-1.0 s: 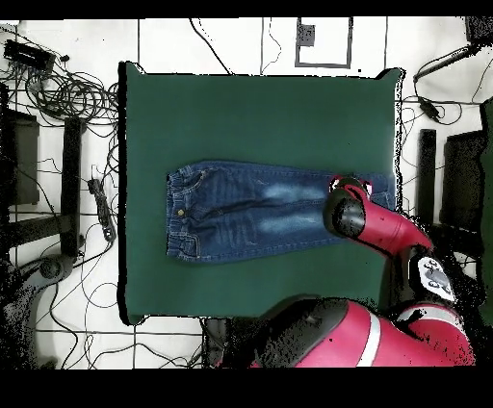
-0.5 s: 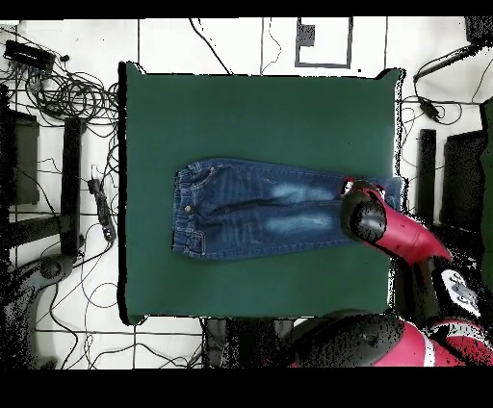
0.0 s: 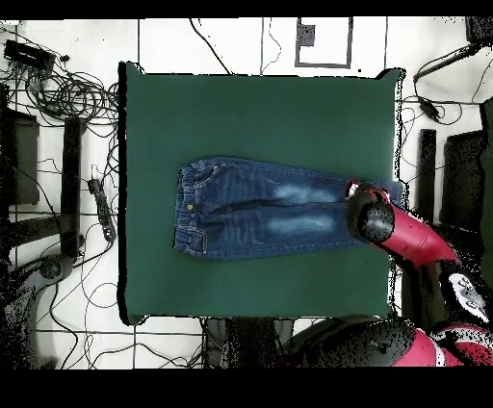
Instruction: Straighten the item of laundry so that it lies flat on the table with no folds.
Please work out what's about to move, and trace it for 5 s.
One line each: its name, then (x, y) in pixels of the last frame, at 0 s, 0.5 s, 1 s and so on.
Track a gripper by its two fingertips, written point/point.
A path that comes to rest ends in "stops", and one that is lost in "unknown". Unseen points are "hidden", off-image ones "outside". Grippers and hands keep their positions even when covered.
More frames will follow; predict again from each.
gripper: (360, 183)/(370, 186) (364, 178)/(379, 182) (371, 178)/(387, 182) (365, 195)/(381, 201) (355, 218)/(370, 224) (348, 233)/(362, 239) (348, 233)/(362, 239) (348, 234)/(361, 241) (344, 241)/(357, 248) (330, 266)/(342, 274) (335, 270)/(348, 278)

